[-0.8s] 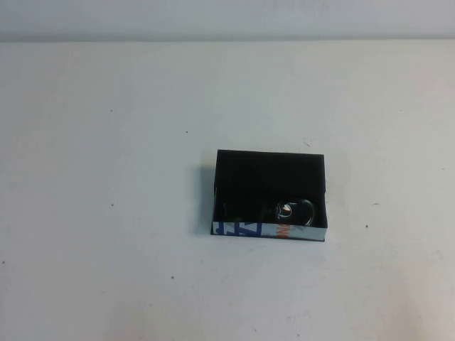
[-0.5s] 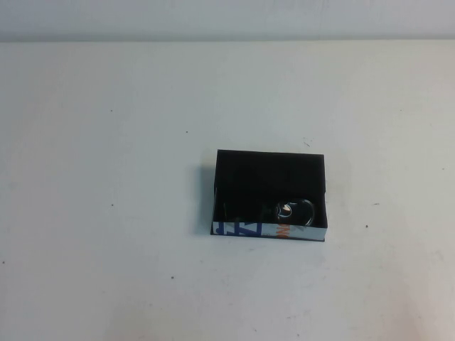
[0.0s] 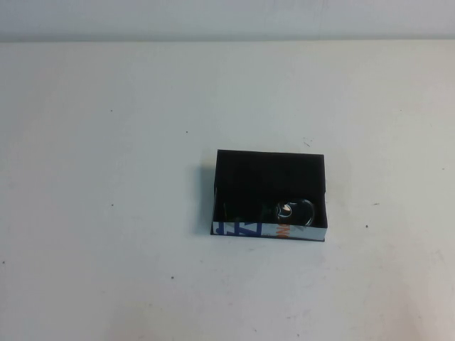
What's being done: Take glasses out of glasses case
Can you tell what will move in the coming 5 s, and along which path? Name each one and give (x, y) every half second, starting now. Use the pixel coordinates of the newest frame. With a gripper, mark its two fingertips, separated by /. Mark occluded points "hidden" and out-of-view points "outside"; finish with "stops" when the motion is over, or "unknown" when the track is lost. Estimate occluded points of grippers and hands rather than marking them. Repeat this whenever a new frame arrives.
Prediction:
black-framed glasses: (269, 212) (269, 212) (269, 212) (269, 212) (270, 216) (271, 220) (271, 218) (271, 214) (271, 214) (275, 200) (279, 187)
robot's right gripper: outside outside outside outside (337, 196)/(337, 196) (277, 219)/(279, 198) (268, 212)/(270, 192) (271, 207)/(273, 188) (276, 194)/(278, 175) (270, 205)/(273, 186) (276, 192)/(277, 188)

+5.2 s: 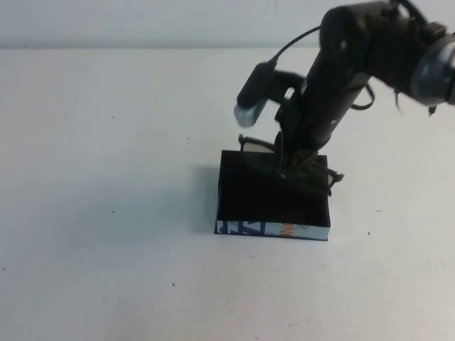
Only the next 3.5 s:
black-framed glasses: (289, 166) (387, 188) (400, 217) (393, 221) (387, 225) stops
robot's right gripper: (290, 154)/(292, 150) (418, 190)/(423, 189) (404, 208)/(411, 208) (396, 183)/(418, 183) outside outside outside outside

